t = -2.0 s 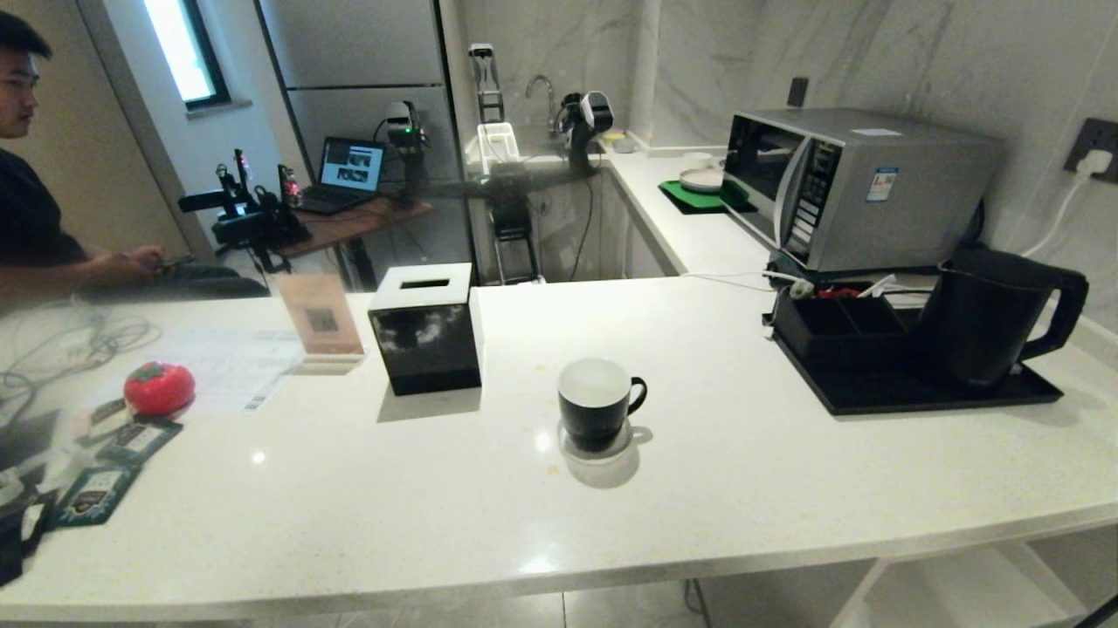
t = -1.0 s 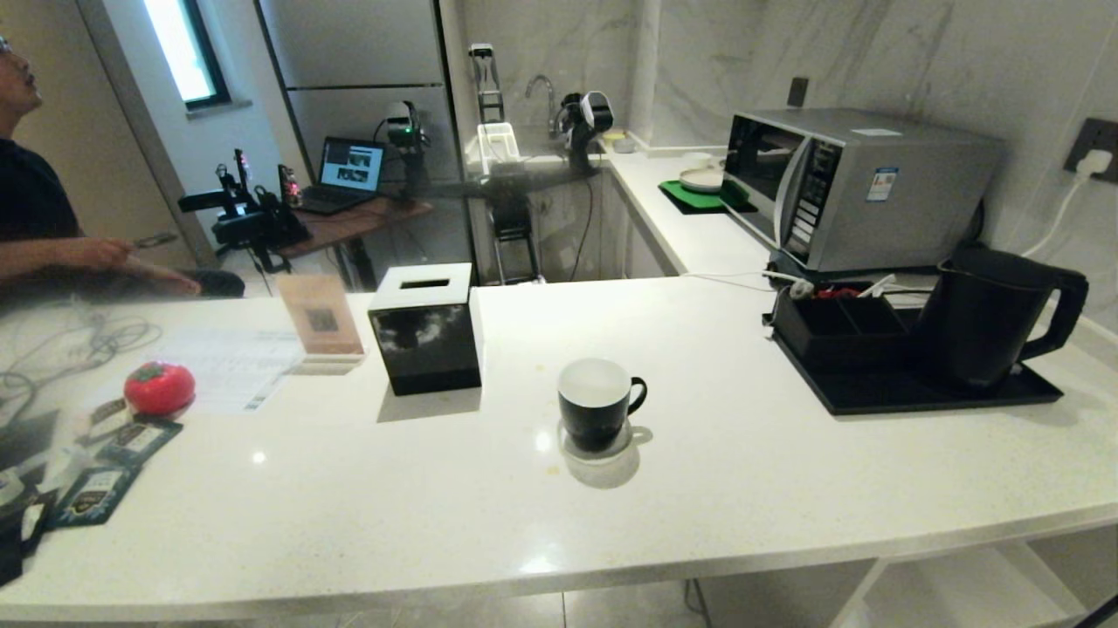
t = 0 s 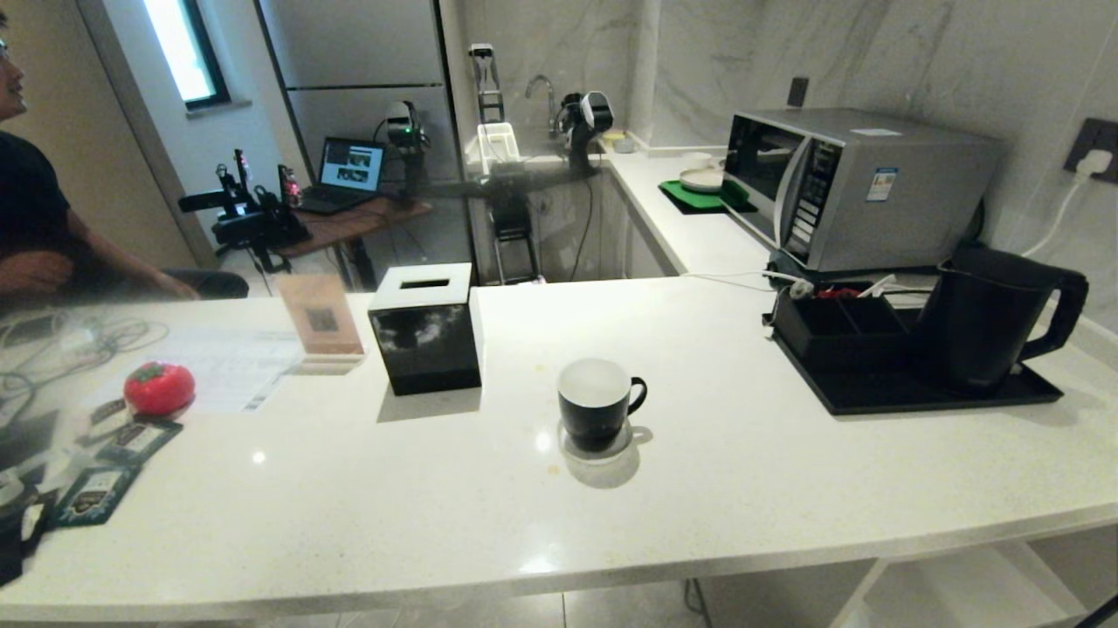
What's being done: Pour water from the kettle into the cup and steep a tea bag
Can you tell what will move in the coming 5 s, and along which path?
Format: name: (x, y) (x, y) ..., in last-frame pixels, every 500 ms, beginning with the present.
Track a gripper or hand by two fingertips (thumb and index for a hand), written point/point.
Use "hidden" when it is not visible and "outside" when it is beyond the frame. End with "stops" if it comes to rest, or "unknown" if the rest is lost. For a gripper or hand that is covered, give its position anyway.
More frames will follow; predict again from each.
black electric kettle: (990, 318) (947, 316) (903, 315) (863, 314) (833, 314) (802, 314) (806, 331) (817, 344) stops
hand on the right: (61, 262)/(70, 276) outside outside outside outside (192, 176)/(206, 188) (181, 174)/(194, 186) (175, 175)/(187, 186) (176, 176)/(188, 188) (177, 167)/(190, 181) (185, 141)/(201, 154)
hand on the left: (185, 288)/(197, 298) outside outside outside outside outside outside outside outside (198, 220)/(217, 218) (198, 220)/(219, 219)

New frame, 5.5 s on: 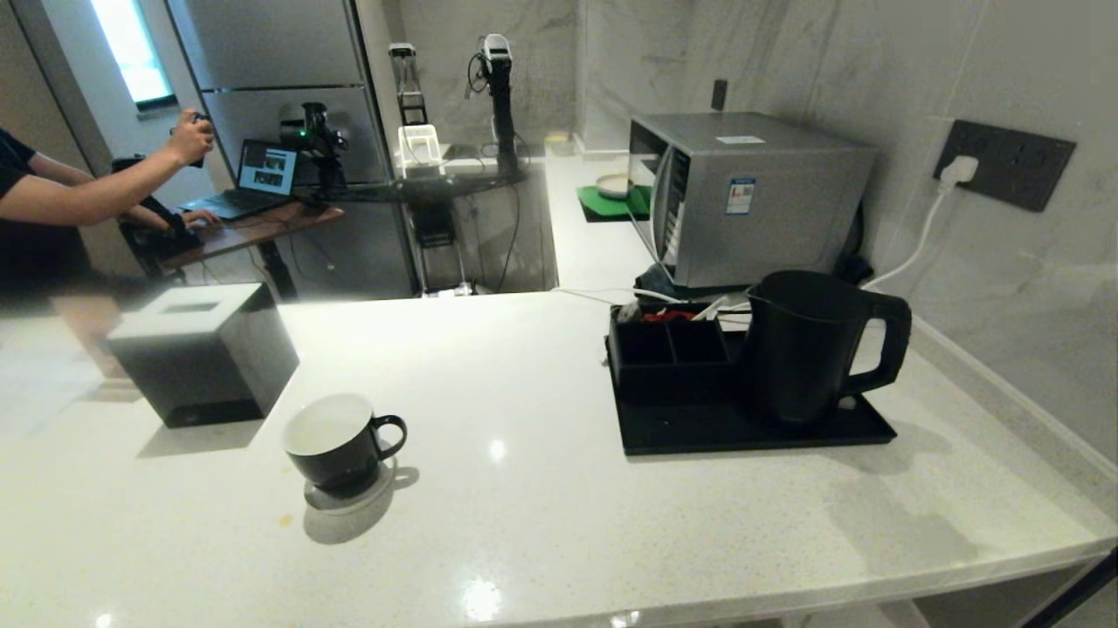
hand on the right: (194, 113)/(211, 126) (210, 117)/(224, 131) (237, 132)/(250, 145) (256, 138)/(267, 151) (266, 135)/(275, 149) (277, 133)/(284, 149) (288, 137)/(297, 153) (291, 139)/(300, 154) (286, 136)/(293, 152) (272, 134)/(280, 150) (255, 137)/(264, 152)
robot's right gripper: outside (1038, 407)/(1041, 406) (979, 387)/(981, 387) (919, 385)/(972, 385) (878, 377)/(951, 377) (866, 359)/(947, 361) (851, 338)/(931, 341) (850, 330)/(931, 336) (845, 312)/(924, 319) (841, 307)/(919, 314) (838, 301)/(915, 307)

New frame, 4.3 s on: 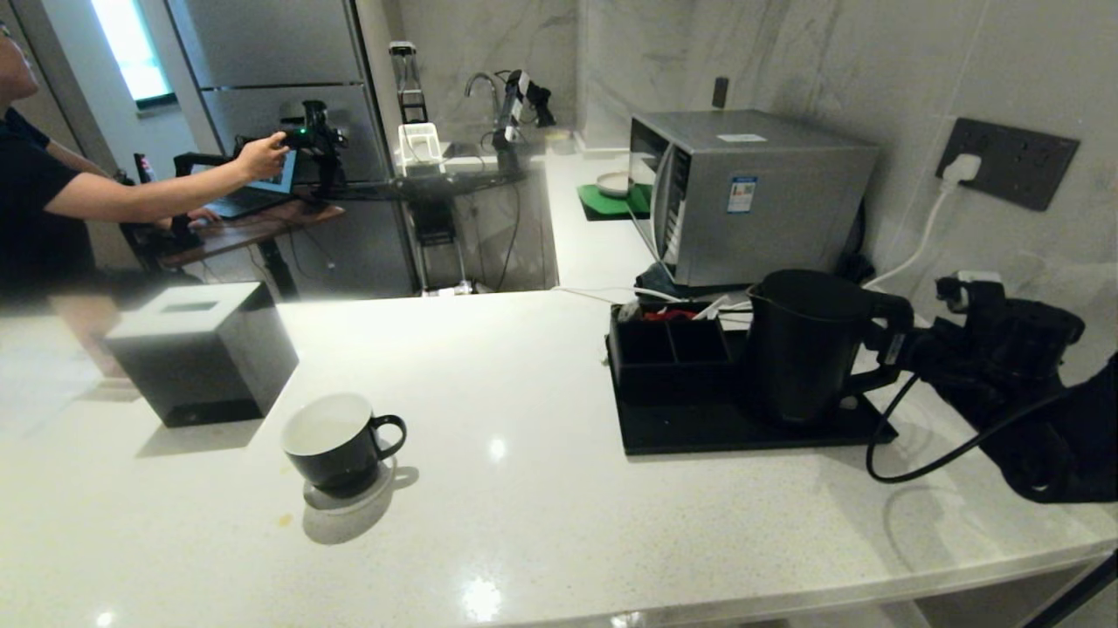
black electric kettle: (816, 344) (816, 342) (816, 341) (819, 338) (823, 338) (826, 341) (829, 343) (835, 342) (842, 340) (849, 345) (852, 349)
hand on the right: (281, 134)/(288, 150) (262, 134)/(270, 150) (254, 147)/(263, 161) (247, 151)/(257, 165) (252, 153)/(262, 167) (264, 157)/(274, 171) (276, 162)/(285, 176) (278, 160)/(286, 174) (276, 157)/(285, 171) (191, 136)/(204, 151) (138, 129)/(154, 145)
hand on the left: (196, 220)/(215, 218) (196, 220)/(215, 218) (196, 220)/(215, 218) (196, 220)/(215, 218) outside outside outside outside outside (196, 218)/(217, 218) (129, 190)/(145, 195)
robot's right gripper: (843, 308)/(921, 315) (839, 302)/(916, 308) (838, 301)/(914, 307) (851, 297)/(889, 300) (859, 298)/(881, 299) (865, 294)/(887, 295) (874, 289)/(897, 291) (883, 286)/(906, 288) (888, 285)/(912, 287) (900, 287)/(925, 289) (904, 287)/(930, 288)

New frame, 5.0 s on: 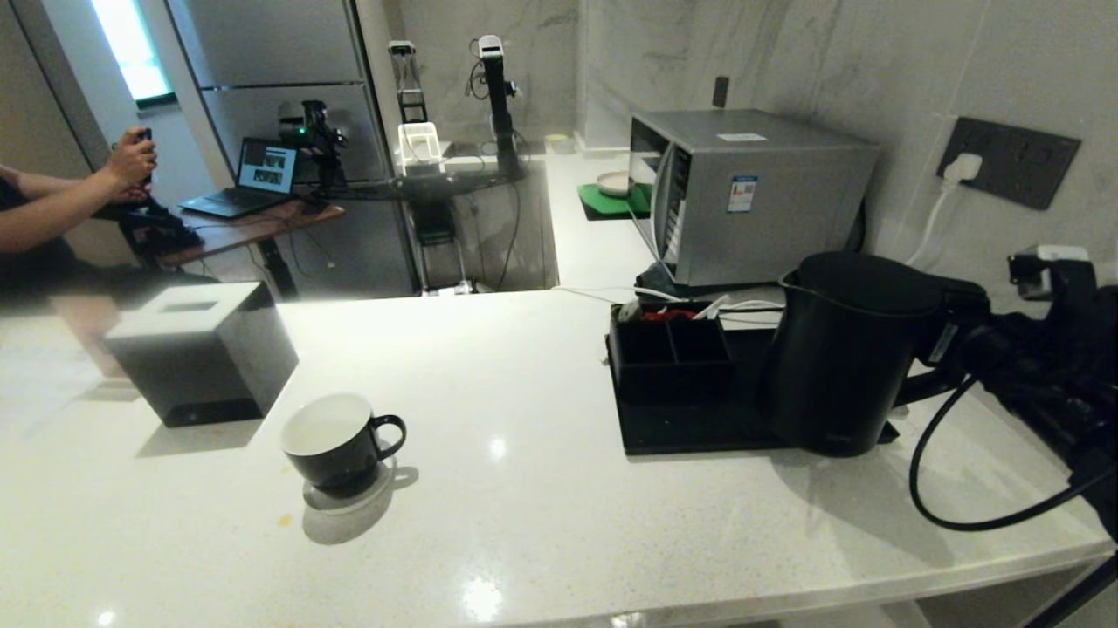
black electric kettle: (852, 349) (852, 365) (854, 371) (856, 375) stops
hand on the right: (138, 129)/(154, 145) (140, 139)/(154, 153) (171, 126)/(183, 141) (204, 120)/(213, 135) (233, 130)/(239, 146) (251, 148)/(250, 163) (260, 157)/(257, 170) (272, 156)/(271, 169) (276, 158)/(277, 171) (281, 165)/(281, 177) (316, 168)/(315, 180)
hand on the left: (129, 190)/(145, 195) (118, 185)/(133, 192) (128, 155)/(143, 161) (137, 134)/(151, 140) (143, 135)/(157, 142) (151, 137)/(167, 144) (152, 139)/(168, 146) (156, 141)/(172, 148) (159, 142)/(174, 149) (165, 143)/(179, 150) (198, 144)/(212, 151)

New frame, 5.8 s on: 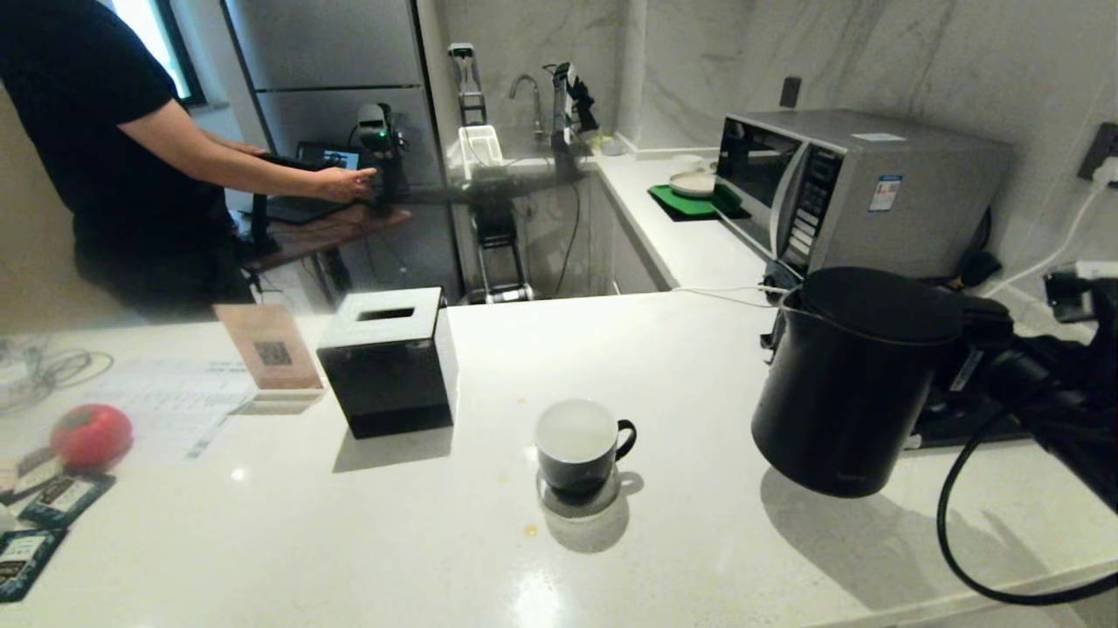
black electric kettle: (860, 377) (861, 375) (861, 374) (859, 376) (855, 378) (850, 381) (846, 383) (843, 359) (829, 349) (804, 355) (779, 362)
hand on the right: (372, 173)/(369, 185) (380, 174)/(378, 186) (383, 176)/(381, 188) (381, 175)/(380, 187) (373, 169)/(373, 182) (361, 161)/(363, 174) (349, 153)/(354, 167) (337, 150)/(345, 165) (336, 150)/(345, 165) (345, 153)/(352, 167) (353, 157)/(359, 169)
hand on the left: (250, 145)/(264, 152) (255, 147)/(270, 153) (257, 148)/(272, 153) (257, 148)/(272, 153) (253, 151)/(267, 157) (246, 156)/(260, 163) (240, 160)/(253, 168) (239, 150)/(253, 168) (244, 149)/(258, 169) (252, 156)/(265, 173) (261, 163)/(273, 176)
robot's right gripper: (913, 302)/(940, 304) (915, 302)/(943, 303) (916, 301)/(944, 302) (916, 302)/(944, 303) (915, 303)/(943, 304) (916, 300)/(944, 301) (906, 302)/(934, 302) (900, 280)/(928, 280) (871, 262)/(898, 261) (845, 263)/(871, 260) (807, 268)/(833, 260)

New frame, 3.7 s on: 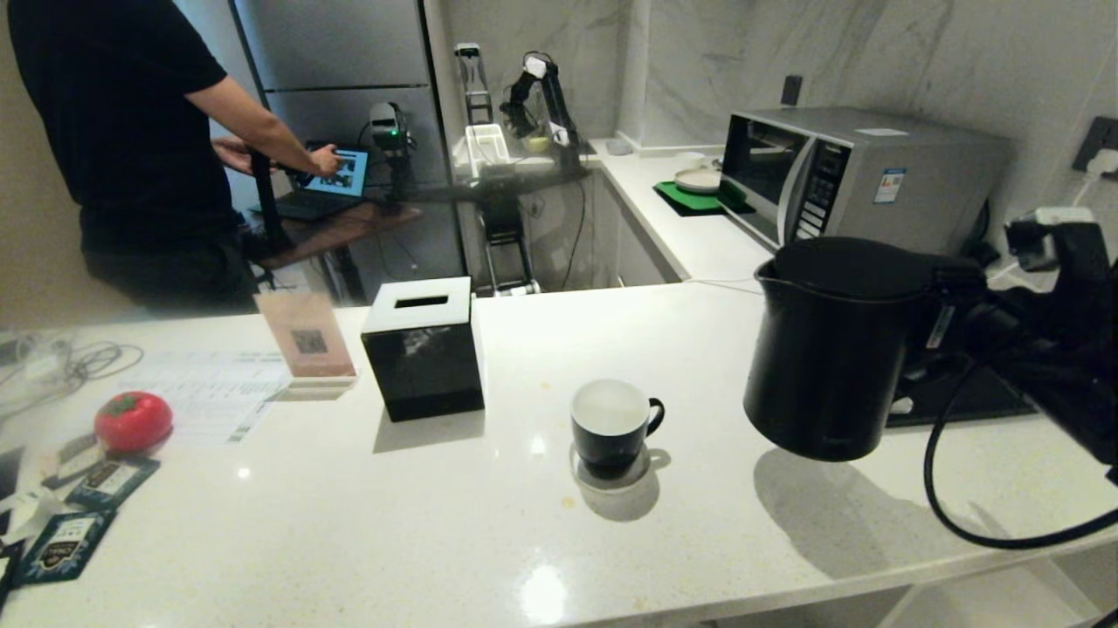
black electric kettle: (842, 345) (817, 352) (792, 358) (772, 363) (761, 362) (752, 361) (750, 363) (748, 364) (741, 359) (733, 353) (730, 349)
hand on the right: (332, 148)/(341, 164) (340, 152)/(348, 166) (349, 155)/(355, 168) (356, 157)/(361, 169) (359, 158)/(365, 170) (362, 159)/(369, 171) (364, 160)/(369, 171) (366, 160)/(370, 171) (359, 152)/(360, 166) (350, 146)/(348, 163) (345, 160)/(341, 174)
hand on the left: (239, 145)/(253, 167) (248, 152)/(261, 171) (256, 159)/(269, 174) (263, 164)/(275, 176) (264, 165)/(276, 177) (266, 166)/(278, 178) (267, 166)/(279, 178) (269, 166)/(281, 178) (254, 152)/(266, 162) (240, 138)/(252, 147) (243, 141)/(256, 148)
robot's right gripper: (892, 267)/(920, 267) (855, 262)/(881, 260) (829, 273)/(855, 267) (795, 266)/(820, 256) (786, 262)/(810, 251) (767, 263)/(790, 250) (758, 266)/(779, 251) (755, 265)/(775, 249) (743, 249)/(762, 231) (731, 249)/(749, 230) (725, 243)/(743, 224)

